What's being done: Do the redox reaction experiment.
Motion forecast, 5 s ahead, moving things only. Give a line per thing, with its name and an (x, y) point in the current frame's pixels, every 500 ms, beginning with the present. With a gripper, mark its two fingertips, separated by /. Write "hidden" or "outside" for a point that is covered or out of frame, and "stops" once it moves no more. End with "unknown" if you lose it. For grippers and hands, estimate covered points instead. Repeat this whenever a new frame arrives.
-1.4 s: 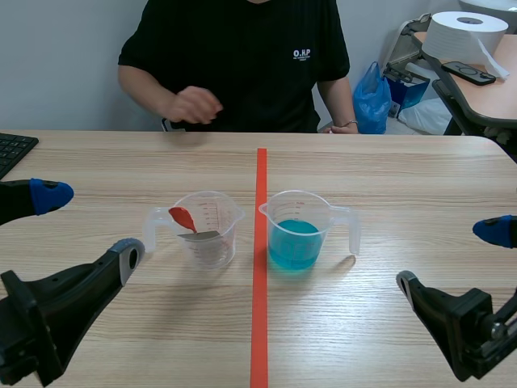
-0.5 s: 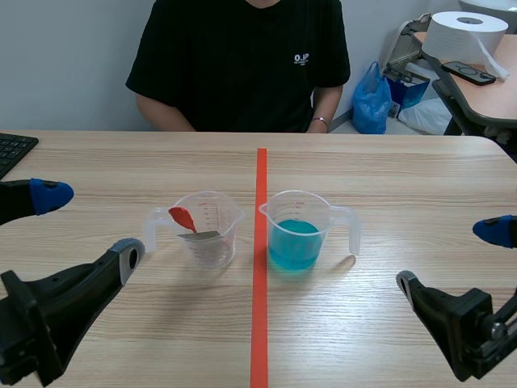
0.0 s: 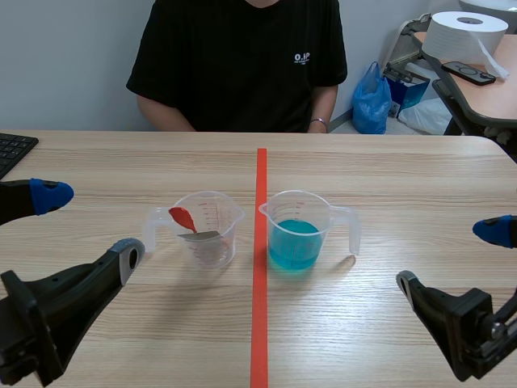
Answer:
metal plate with red clip: (200, 238) (200, 238) (200, 238) (200, 238) (200, 238) (200, 238) (200, 238) (200, 238) (200, 237) (201, 233) (202, 223)
robot's left gripper: (64, 194)/(127, 238) (64, 194)/(127, 238) (64, 194)/(127, 238) (46, 223)/(108, 265) outside/(19, 375) outside outside stops
robot's right gripper: (405, 279)/(475, 234) (400, 271)/(468, 221) (400, 266)/(459, 199) (387, 243)/(437, 167) (328, 257)/(372, 172) (282, 251)/(323, 160) (230, 252)/(271, 168) (191, 239)/(231, 163) (180, 240)/(219, 170) (191, 219)/(209, 186) (193, 197)/(195, 192)

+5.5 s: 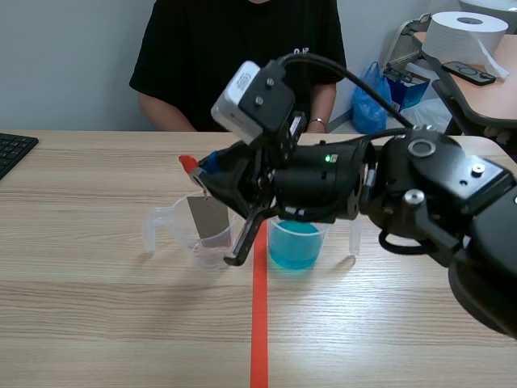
metal plate with red clip: (207, 209) (201, 163) (237, 147) (273, 131) (302, 117) (307, 114) stops
robot's left gripper: outside outside outside outside outside outside outside outside outside (151, 163)/(151, 163) (192, 172)/(192, 172)
robot's right gripper: (198, 177)/(199, 175) (191, 108)/(192, 106) (229, 20)/(231, 19) (290, 18)/(292, 17) (300, 44)/(301, 44) (308, 43)/(309, 42) (313, 39)/(314, 38) stops

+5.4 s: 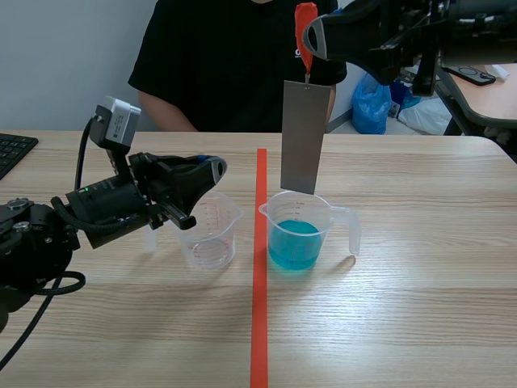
robot's left gripper: (218, 162)/(218, 162) (251, 167)/(251, 167) (252, 174)/(252, 174) (253, 174)/(253, 174) (253, 174)/(253, 174) (253, 174)/(253, 174) (253, 174)/(253, 174) (152, 190)/(152, 190) outside outside outside

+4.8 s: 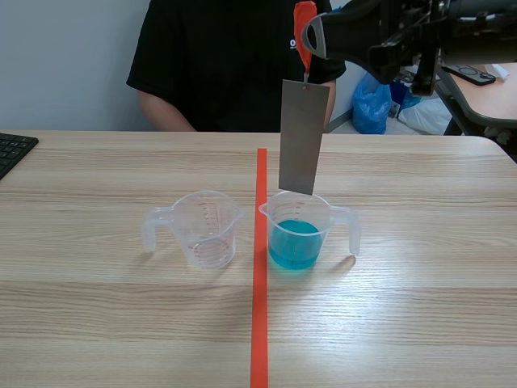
metal plate with red clip: (303, 112) (301, 109) (304, 144) (305, 188) (304, 195) (304, 195) (304, 195) (304, 189) (310, 153) (323, 110) (324, 104)
robot's right gripper: (311, 37)/(312, 36) (313, 34)/(314, 34) (315, 76)/(316, 76) (311, 132)/(312, 132) (311, 143)/(313, 143) (311, 143)/(313, 143) (311, 143)/(313, 143) (311, 145)/(313, 145) (322, 90)/(323, 89) (339, 28)/(340, 28) (338, 23)/(339, 22)

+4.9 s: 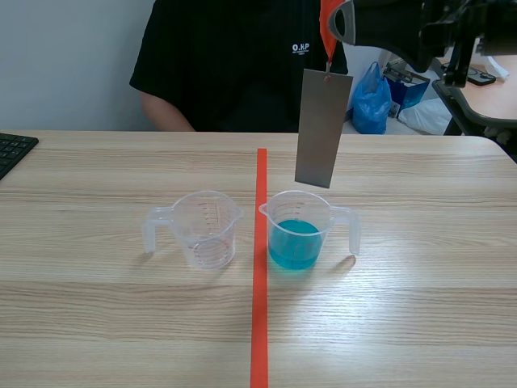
robot's left gripper: outside outside outside (106, 199)/(106, 199) (214, 194)/(214, 194) (244, 184)/(244, 184) (264, 183)/(264, 183) (271, 177)/(271, 177) stops

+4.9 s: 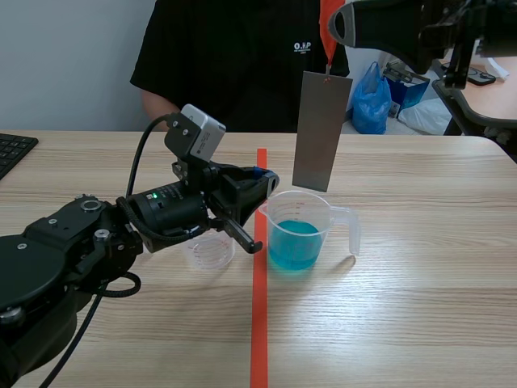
metal plate with red clip: (323, 106) (323, 106) (323, 106) (323, 106) (324, 108) (322, 116) (315, 155) (313, 189) (307, 192) stops
robot's left gripper: (271, 176)/(271, 176) (271, 176)/(271, 176) (145, 182)/(145, 182) outside outside outside stops
robot's right gripper: (338, 24)/(339, 24) (338, 24)/(339, 24) (338, 24)/(339, 24) (338, 24)/(339, 24) (338, 24)/(339, 24) (340, 35)/(342, 35) (326, 91)/(327, 90) (322, 137)/(323, 137) (311, 144)/(312, 143) stops

